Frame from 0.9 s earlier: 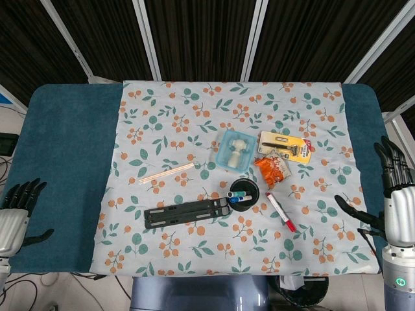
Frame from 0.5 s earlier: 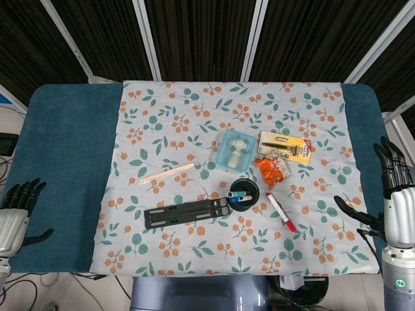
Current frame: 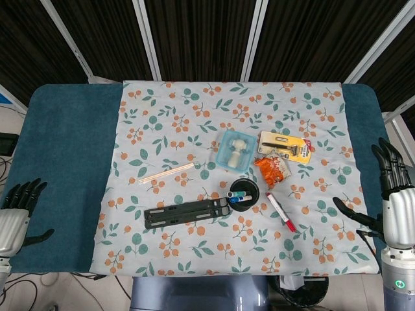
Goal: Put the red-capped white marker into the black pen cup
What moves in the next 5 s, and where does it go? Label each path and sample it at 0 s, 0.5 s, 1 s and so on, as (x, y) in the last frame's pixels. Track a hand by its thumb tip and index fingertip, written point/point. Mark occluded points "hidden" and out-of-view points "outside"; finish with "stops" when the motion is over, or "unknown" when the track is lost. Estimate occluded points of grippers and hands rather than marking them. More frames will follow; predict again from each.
red-capped white marker: (281, 212) (281, 212) (281, 212) (281, 212) (281, 212) (281, 212) (280, 211) (277, 214) (276, 213) (276, 202) (270, 189)
right robot hand: (334, 198)/(373, 146) (320, 208)/(345, 156) (301, 222)/(313, 181) (285, 228)/(288, 197) (278, 224)/(280, 199) (279, 221)/(282, 203) (282, 217)/(284, 207) (282, 216)/(282, 210) (280, 216)/(280, 210) (279, 206)/(280, 198) (275, 193)/(274, 185)

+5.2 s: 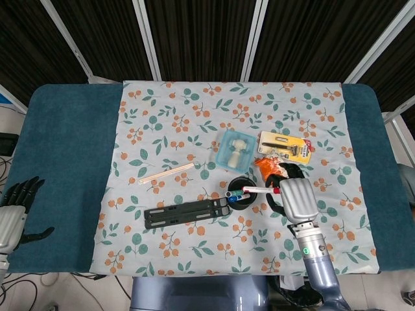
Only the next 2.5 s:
red-capped white marker: (263, 190) (255, 188) (253, 190) (248, 189) stops
right robot hand: (268, 194)/(267, 186) (259, 192)/(257, 183) (258, 194)/(256, 183) (263, 202)/(257, 162) (294, 213)/(291, 168) (327, 227)/(327, 183)

